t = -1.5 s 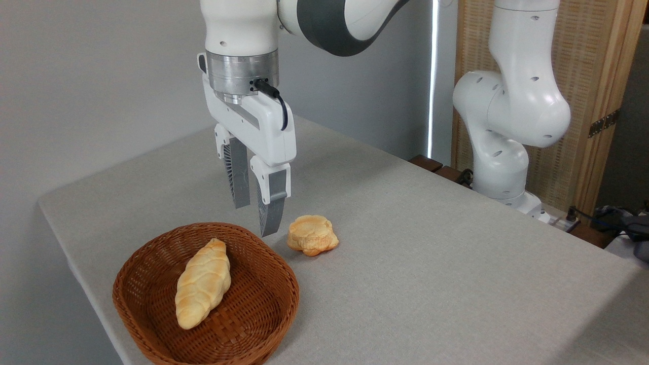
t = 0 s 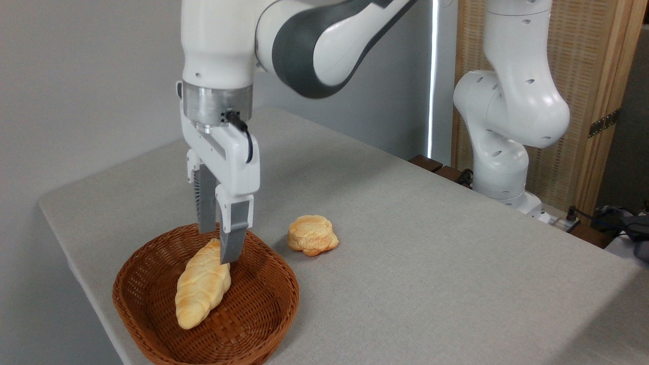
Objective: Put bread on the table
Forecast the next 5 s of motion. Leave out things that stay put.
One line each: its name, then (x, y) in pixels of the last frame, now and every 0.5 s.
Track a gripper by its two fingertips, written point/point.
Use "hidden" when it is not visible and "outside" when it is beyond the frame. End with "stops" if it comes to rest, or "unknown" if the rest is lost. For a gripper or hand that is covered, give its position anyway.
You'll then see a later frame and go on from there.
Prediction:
long croissant-shaped bread: (203, 283) (203, 283) (203, 283) (200, 282) (197, 282) (194, 281) (182, 256) (205, 220) (253, 192) (278, 192) (278, 205)
robot gripper: (207, 232)/(229, 263) (187, 249)/(228, 270) (179, 279)/(227, 290) (179, 284)/(223, 292) (179, 281)/(217, 287) (180, 278)/(211, 283) (168, 249)/(198, 258) (191, 212)/(218, 222) (243, 189)/(264, 199) (270, 190)/(287, 199) (268, 203)/(286, 215)

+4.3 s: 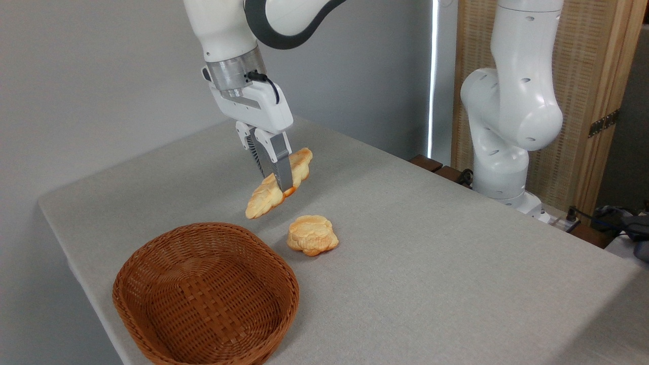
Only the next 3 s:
long croissant-shaped bread: (279, 185) (278, 203) (278, 208) (280, 216) stops
robot gripper: (271, 182)/(287, 191) (270, 202)/(286, 212) (265, 205)/(285, 219) (259, 205)/(280, 218) (237, 196)/(268, 211) (231, 201)/(271, 218) (229, 208)/(277, 226)

